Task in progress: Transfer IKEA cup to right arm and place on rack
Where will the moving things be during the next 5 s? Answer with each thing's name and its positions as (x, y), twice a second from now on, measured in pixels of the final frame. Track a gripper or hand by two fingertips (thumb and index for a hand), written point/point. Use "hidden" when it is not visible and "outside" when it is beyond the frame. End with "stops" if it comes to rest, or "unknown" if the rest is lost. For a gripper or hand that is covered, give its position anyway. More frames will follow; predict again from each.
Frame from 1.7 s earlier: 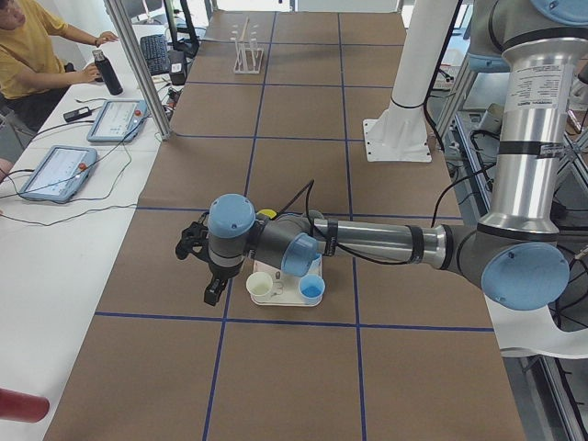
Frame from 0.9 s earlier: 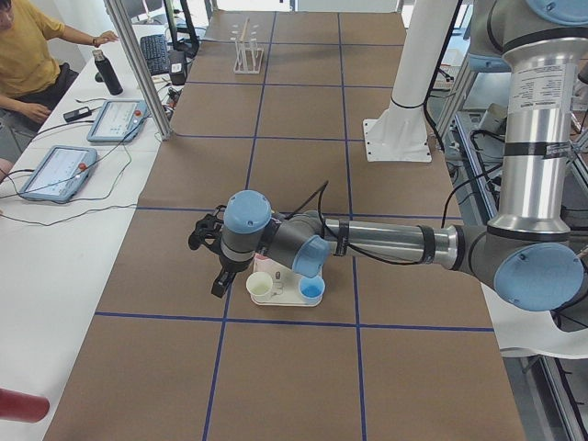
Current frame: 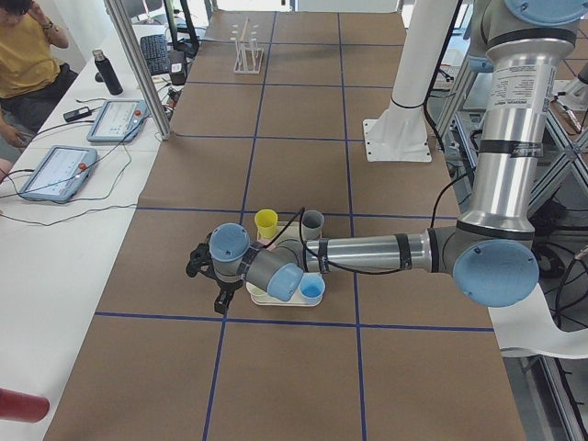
cream plastic cup: (260, 287) hidden hidden hidden hidden (243, 289) (239, 252) (232, 208) hidden hidden hidden
hand on the left: (26, 135)/(25, 143) (31, 125)/(31, 133) (45, 111)/(47, 119) (67, 94)/(71, 101) (89, 77)/(95, 83) (96, 71)/(104, 77) stops
hand on the right: (30, 12)/(29, 5) (40, 18)/(43, 12) (50, 29)/(55, 25) (60, 45)/(66, 44) (70, 61)/(77, 62) outside outside outside outside outside outside
robot's left gripper: (225, 306)/(238, 279) (237, 311)/(248, 284) (243, 313)/(254, 286) (250, 313)/(260, 289) (258, 298)/(258, 297) (246, 291)/(246, 291) (228, 275)/(228, 275) (236, 215)/(237, 214) (251, 169)/(251, 168) (261, 125)/(261, 125) (279, 96)/(279, 96)
robot's right gripper: (285, 7)/(287, 1) (286, 7)/(288, 2) (286, 8)/(288, 2) (286, 8)/(288, 2) (286, 8)/(288, 2) (286, 8)/(288, 2) (286, 8)/(288, 2) (285, 9)/(287, 3) (282, 15)/(282, 11) (277, 36)/(278, 34) (275, 56)/(277, 56)

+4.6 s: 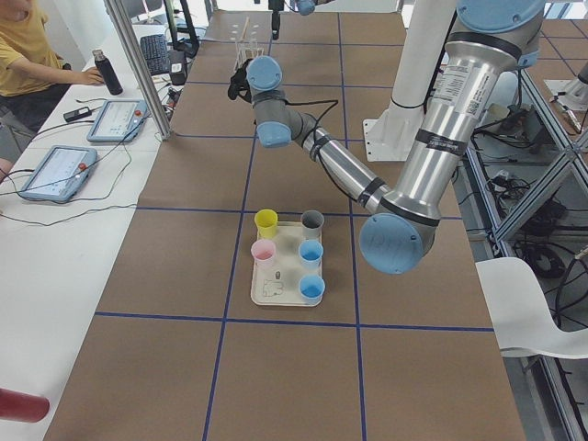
cream plastic cup: hidden hidden hidden (284, 62) (290, 49) (294, 44) stops
robot's left gripper: (267, 116)/(267, 116) (281, 93)/(281, 92) (286, 86)/(286, 85) (286, 76)/(286, 75) (291, 63)/(291, 62) (296, 54)/(295, 53) (298, 53)/(298, 53) (299, 53)/(299, 53) (300, 56)/(299, 49) (301, 63)/(299, 43) (298, 66)/(297, 46)
robot's right gripper: (276, 41)/(278, 40) (277, 62)/(277, 62) (287, 71)/(288, 79) (295, 51)/(298, 70) (300, 37)/(304, 60) (299, 31)/(304, 56) (298, 29)/(303, 55) (299, 30)/(304, 54) (301, 32)/(306, 54) stops

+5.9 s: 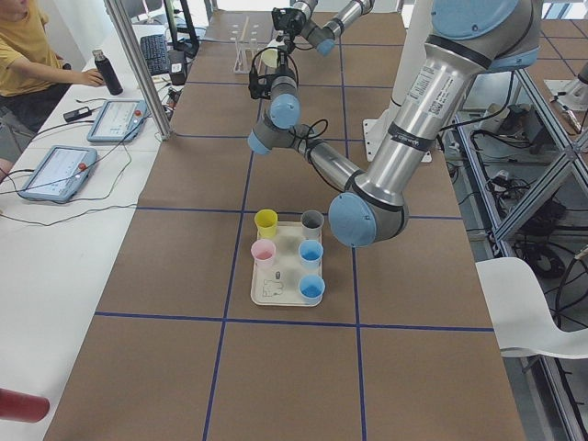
cream plastic cup: (271, 56) (259, 48) (264, 31) (265, 22) (259, 25) (253, 28) (252, 29) (252, 31) (255, 36) (255, 40) (255, 44)
robot's left gripper: (283, 71)/(282, 50) (271, 84)/(273, 58) (267, 90)/(269, 63) (267, 96)/(268, 70) (268, 101)/(269, 75) (268, 102)/(269, 75) (268, 100)/(270, 74) (269, 100)/(270, 74) (269, 100)/(270, 74) (268, 101)/(270, 75) (255, 116)/(260, 90)
robot's right gripper: (280, 43)/(283, 57) (264, 43)/(266, 50) (270, 28)/(272, 26) (273, 19)/(274, 12) (264, 20)/(265, 13) (256, 25)/(257, 18) (254, 27)/(256, 20) (256, 29)/(257, 22) (257, 34)/(259, 27) (257, 40)/(258, 33) (256, 39)/(258, 30)

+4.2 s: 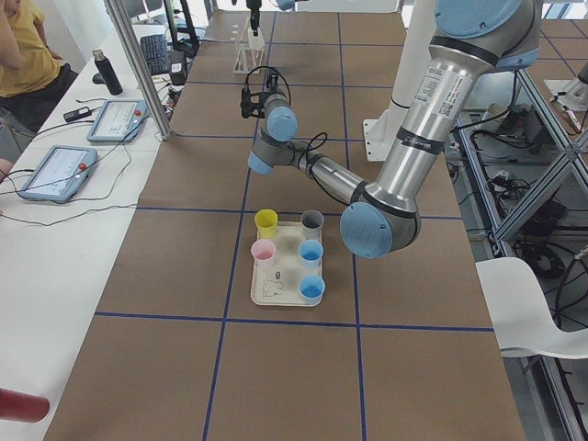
hand on the left: outside outside outside outside outside outside (62, 32)/(73, 36) (81, 54)/(90, 59) (96, 73)/(105, 79) stops
robot's left gripper: (269, 100)/(270, 74) (265, 104)/(268, 78) (245, 128)/(252, 102) (217, 172)/(232, 148) (217, 234)/(235, 214) (252, 277)/(268, 255) (279, 299)/(294, 276) (286, 308)/(297, 285) (292, 309)/(301, 289) (300, 308)/(308, 287) (305, 307)/(311, 291)
robot's right gripper: (258, 37)/(259, 30) (257, 40)/(258, 32) (256, 38)/(258, 29) (263, 40)/(266, 33) (268, 50)/(272, 42) (269, 52)/(272, 44) stops

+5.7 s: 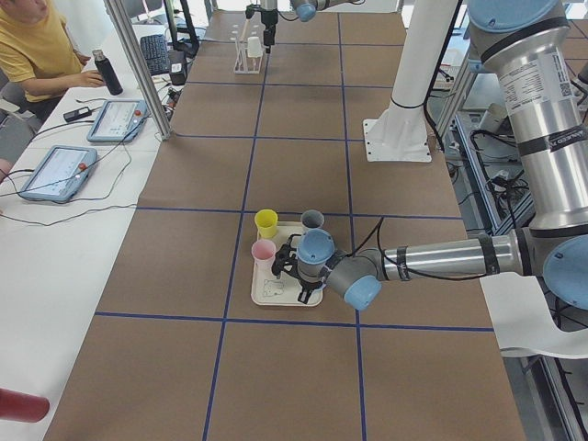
light blue plastic cup: (312, 282) (279, 253) (246, 224) (256, 172) (267, 119) (278, 69) (285, 58) (293, 48) (300, 39) (304, 36) (306, 36)
hand on the right: (83, 63)/(91, 59) (103, 63)/(111, 63) (123, 63)/(131, 67) (124, 64)/(131, 68) stops
robot's left gripper: (309, 292)/(309, 291) (287, 283)/(287, 282) (250, 234)/(250, 233) (244, 153)/(244, 153) (268, 103)/(268, 102) (279, 80)/(279, 79) (285, 70)/(284, 69) (297, 56)/(297, 56) (308, 48)/(307, 48) (310, 46)/(310, 46) (313, 46)/(313, 45)
robot's right gripper: (270, 55)/(274, 47) (270, 55)/(274, 47) (272, 62)/(275, 54) (271, 68)/(276, 63) (272, 63)/(278, 65) (279, 48)/(286, 58) (290, 33)/(295, 50) (296, 24)/(301, 46) (299, 21)/(304, 45) (302, 22)/(308, 46) (303, 24)/(309, 47)

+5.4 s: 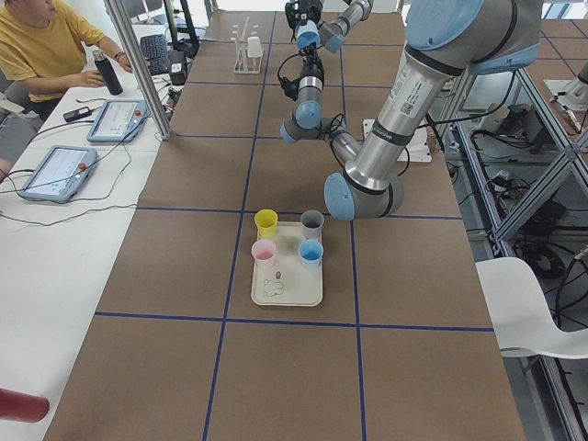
light blue plastic cup: (308, 36) (304, 37) (297, 41) (280, 53) (264, 48) (260, 40) (258, 32) (255, 24) stops
robot's left gripper: (314, 45)/(314, 45) (316, 50)/(310, 41) (302, 68)/(295, 52) (279, 92)/(277, 73) (251, 116)/(254, 95) (223, 143)/(231, 123) (211, 169)/(221, 148) (218, 172)/(228, 151) stops
robot's right gripper: (304, 27)/(308, 46) (304, 27)/(308, 45) (293, 34)/(297, 50) (278, 49)/(281, 60) (264, 48)/(266, 50) (260, 28)/(261, 24) (260, 19)/(262, 13) (254, 25)/(257, 20) stops

